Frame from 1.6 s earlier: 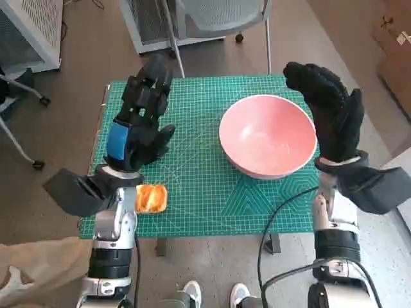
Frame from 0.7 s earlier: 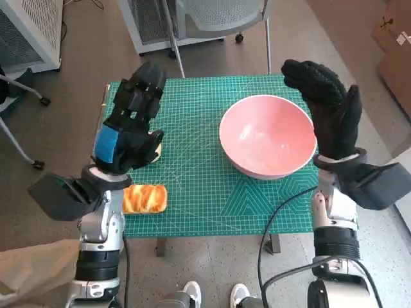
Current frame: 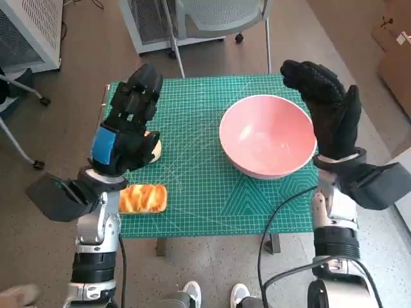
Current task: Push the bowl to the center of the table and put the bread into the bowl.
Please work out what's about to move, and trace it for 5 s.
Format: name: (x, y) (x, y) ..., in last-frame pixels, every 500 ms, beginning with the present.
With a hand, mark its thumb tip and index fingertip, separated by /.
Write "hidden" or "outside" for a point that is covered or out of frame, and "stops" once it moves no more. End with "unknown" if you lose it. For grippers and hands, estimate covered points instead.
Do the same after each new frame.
pink bowl: (268, 137) (268, 137) (268, 137) (265, 137) (259, 138) (252, 140) (239, 142) (227, 145) stops
hand on the left: (157, 133)/(156, 73) (158, 135)/(156, 75) (160, 137)/(156, 76) (160, 137)/(156, 76) (159, 137)/(155, 78) (158, 139)/(153, 79) (157, 141)/(150, 81) (155, 144)/(147, 83) (146, 149)/(134, 87) (145, 147)/(130, 84) (144, 154)/(132, 86)
hand on the right: (354, 87)/(287, 64) (384, 80)/(330, 53) (409, 73)/(363, 49) (393, 76)/(349, 69) (359, 88)/(324, 86) (329, 96)/(302, 98) (315, 91)/(287, 94) (301, 86)/(273, 90) (335, 61)/(294, 56) (375, 59)/(308, 36) (376, 74)/(305, 44)

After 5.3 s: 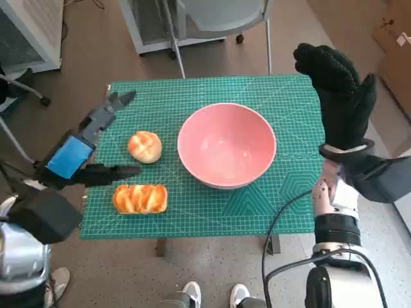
long golden bread: (140, 198) (140, 198) (140, 198) (140, 198) (140, 198) (141, 197) (144, 195) (146, 202) (151, 173) (165, 144) (208, 132)
hand on the left: (139, 170)/(134, 94) (137, 193)/(152, 122) (130, 202)/(156, 141) (127, 213)/(153, 160) (129, 220)/(151, 171) (136, 220)/(156, 176) (143, 215)/(161, 177) (143, 219)/(166, 190) (144, 190)/(173, 159) (157, 161)/(190, 129) (200, 146)/(233, 117)
hand on the right: (371, 75)/(301, 47) (368, 73)/(298, 46) (369, 73)/(298, 45) (367, 74)/(296, 46) (369, 74)/(298, 46) (371, 74)/(300, 46) (375, 75)/(302, 47) (377, 76)/(305, 46) (376, 76)/(304, 48) (376, 78)/(304, 49) (380, 80)/(308, 49)

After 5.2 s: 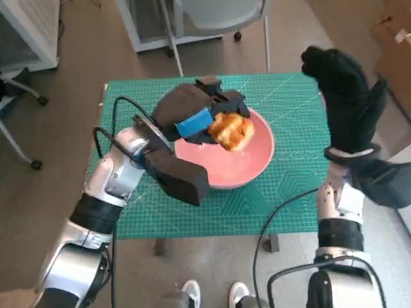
long golden bread: (222, 128) (223, 135) (224, 143) (226, 145) stops
hand on the left: (214, 141)/(247, 114) (218, 146)/(252, 115) (223, 152)/(257, 116) (222, 154)/(255, 110) (198, 151)/(231, 101) (162, 150)/(189, 99) (141, 155)/(160, 105) (144, 163)/(161, 117) (150, 166)/(166, 125) (156, 163)/(170, 129) (154, 161)/(167, 133)
hand on the right: (382, 80)/(310, 49) (387, 84)/(314, 52) (392, 88)/(318, 54) (390, 89)/(317, 56) (386, 90)/(313, 58) (381, 90)/(310, 59) (378, 87)/(306, 58) (377, 83)/(304, 56) (381, 82)/(307, 55) (386, 81)/(311, 52) (389, 82)/(313, 52)

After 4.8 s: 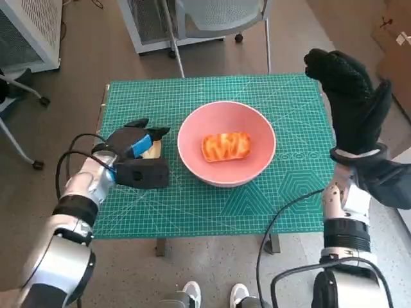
round bread bun: (145, 147) (143, 144) (139, 135) (165, 118) (190, 101) (205, 101) (212, 113) (219, 126) (223, 124) stops
hand on the left: (157, 162)/(169, 130) (149, 159)/(164, 139) (144, 152)/(160, 131) (168, 137)/(187, 116) (193, 122)/(214, 101) (205, 124)/(231, 99) (210, 137)/(241, 107) (215, 150)/(250, 114) (218, 148)/(249, 97) (218, 141)/(218, 75) (209, 138)/(204, 73)
hand on the right: (387, 81)/(312, 52) (390, 83)/(315, 53) (390, 85)/(315, 55) (390, 84)/(314, 55) (390, 84)/(314, 55) (391, 86)/(316, 56) (393, 90)/(318, 58) (396, 93)/(320, 60) (394, 92)/(320, 58) (389, 92)/(314, 59) (386, 88)/(311, 56)

